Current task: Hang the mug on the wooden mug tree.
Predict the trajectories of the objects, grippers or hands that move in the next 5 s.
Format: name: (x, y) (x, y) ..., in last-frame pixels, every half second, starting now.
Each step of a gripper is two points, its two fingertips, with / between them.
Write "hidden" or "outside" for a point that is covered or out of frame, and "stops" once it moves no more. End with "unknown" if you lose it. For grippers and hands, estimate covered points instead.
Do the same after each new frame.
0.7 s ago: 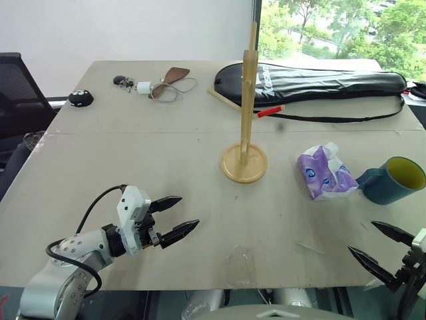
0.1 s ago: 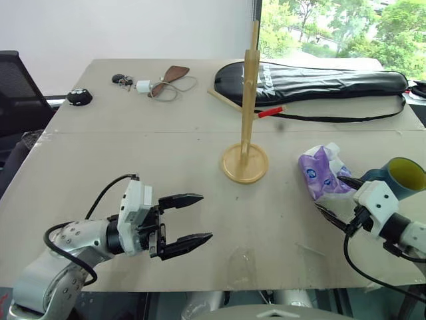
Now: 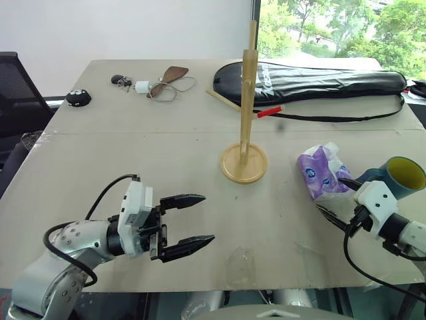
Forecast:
purple tissue pack: (326, 172) (324, 157) (322, 141) (355, 143) (393, 156) (424, 167) stops
teal mug with yellow interior: (392, 180) (392, 180) (392, 180) (392, 180) (392, 180) (392, 180) (392, 180) (392, 180) (392, 180) (387, 177) (376, 170)
left gripper: (206, 197)/(215, 237) (205, 194)/(216, 232) (204, 191)/(216, 227) (211, 182)/(223, 222) (219, 173)/(229, 215) (226, 166)/(235, 210) (227, 170)/(234, 213) (227, 173)/(233, 216) (224, 179)/(230, 224) (221, 186)/(230, 236) (224, 188)/(235, 243)
right gripper: (315, 203)/(338, 178) (314, 182)/(331, 167) (313, 161)/(325, 155) outside outside outside outside (340, 197)/(367, 191) (335, 187)/(365, 185) (334, 175)/(360, 174) (340, 171)/(349, 167)

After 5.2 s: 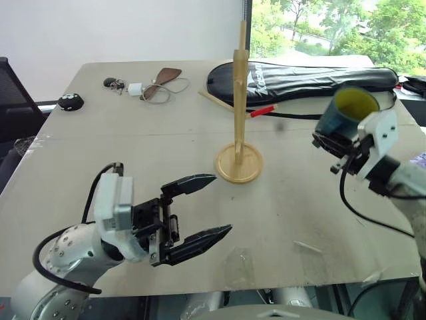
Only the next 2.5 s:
teal mug with yellow interior: (346, 116) (298, 103) (292, 96) (274, 121) (271, 129) (276, 125)
wooden mug tree: (246, 112) (246, 112) (246, 112) (246, 111) (248, 110) (255, 109)
left gripper: (217, 177)/(232, 226) (200, 156)/(219, 202) (189, 167)/(208, 206) (185, 170)/(205, 208) (181, 176)/(200, 214) (163, 185)/(186, 210)
right gripper: (313, 134)/(319, 131) (275, 127)/(280, 122) (268, 122)/(274, 116) (256, 136)/(262, 120) (270, 142)/(278, 118) (322, 188)/(334, 171)

